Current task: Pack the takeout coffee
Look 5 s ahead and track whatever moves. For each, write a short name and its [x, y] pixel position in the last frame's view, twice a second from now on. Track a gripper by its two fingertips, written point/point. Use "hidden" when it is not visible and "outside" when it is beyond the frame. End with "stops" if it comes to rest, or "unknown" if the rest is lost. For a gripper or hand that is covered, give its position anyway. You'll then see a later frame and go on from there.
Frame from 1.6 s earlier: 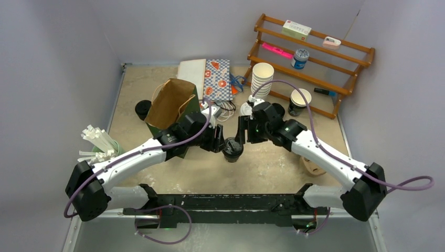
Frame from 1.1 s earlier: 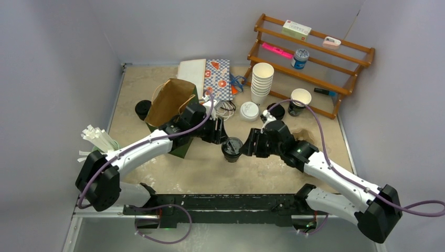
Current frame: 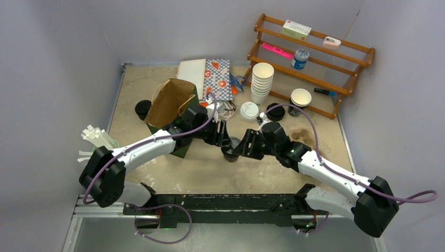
robot's right gripper: [233, 152]/[241, 154] [233, 146]/[242, 148] [236, 138]/[245, 140] [239, 136]/[245, 138] [240, 140]/[243, 142] [241, 143]/[244, 145] stops

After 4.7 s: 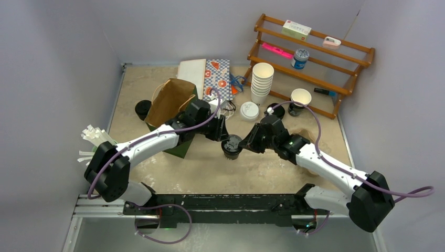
black lidded coffee cup: [232, 147] [232, 147] [230, 146] [229, 145] [229, 145] [229, 144] [227, 144] [223, 145] [226, 146] [221, 149] [227, 152]
robot's left gripper: [226, 136]/[230, 138] [226, 137]/[229, 138] [224, 136]/[228, 137] [224, 135]/[227, 137] [224, 134]/[227, 136] [224, 134]/[228, 136] [221, 136]/[225, 138] [215, 138]/[219, 139] [205, 134]/[210, 136] stops
robot's right gripper: [239, 145]/[241, 146] [239, 145]/[241, 147] [238, 146]/[240, 147] [237, 146]/[239, 147] [235, 146]/[236, 147] [238, 140]/[241, 141] [239, 138]/[242, 139] [234, 135]/[250, 135] [222, 143]/[241, 139] [216, 146]/[235, 140] [222, 144]/[241, 138]

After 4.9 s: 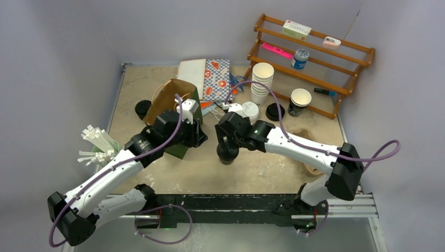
robot's right gripper: [222, 144]/[241, 139] [219, 147]/[238, 139] [217, 151]/[235, 142] [217, 152]/[235, 143] [219, 153]/[236, 144] [219, 153]/[235, 144] [219, 154]/[235, 145] [223, 150]/[240, 145] [226, 147]/[247, 145] stops

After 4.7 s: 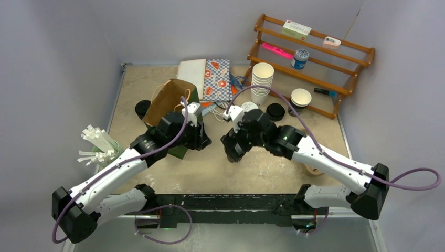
black lidded coffee cup: [235, 149] [235, 149] [235, 149] [234, 149] [234, 149] [234, 149] [234, 149] [234, 149] [233, 150] [235, 152] [233, 140]
robot's left gripper: [205, 139]/[211, 141] [196, 133]/[203, 136] stops
robot's right gripper: [226, 151]/[240, 134] [227, 151]/[238, 134] [229, 151]/[239, 134] [230, 155]/[239, 139] [229, 155]/[238, 139] [228, 153]/[237, 139] [228, 153]/[237, 138] [228, 153]/[236, 139] [223, 154]/[232, 140] [228, 153]/[242, 143] [224, 134]/[242, 132]

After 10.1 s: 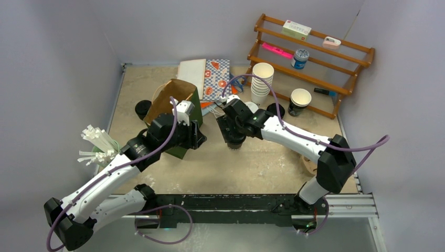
black lidded coffee cup: [235, 137] [235, 137] [235, 137] [234, 136] [236, 134] [238, 125] [239, 112] [243, 113] [249, 113] [260, 115] [267, 120]
green paper bag: [173, 118] [173, 118] [173, 118] [173, 118] [174, 118] [175, 118] [175, 118] [177, 117] [201, 115] [227, 130] [227, 137]
robot's left gripper: [198, 135]/[206, 138] [198, 135]/[206, 138] [198, 135]/[206, 138] [198, 135]/[206, 138] [200, 130]/[208, 133] [193, 91]/[204, 94] [148, 91]/[166, 93] [161, 107]/[164, 107] [185, 109]/[186, 109] [213, 124]/[214, 124] [201, 116]/[218, 113]
robot's right gripper: [226, 136]/[243, 129] [227, 136]/[242, 129] [227, 136]/[242, 130] [226, 135]/[241, 129] [230, 137]/[245, 130] [232, 126]/[249, 119] [237, 108]/[254, 101] [241, 112]/[259, 104] [247, 113]/[265, 104] [258, 114]/[277, 107] [264, 122]/[283, 115]

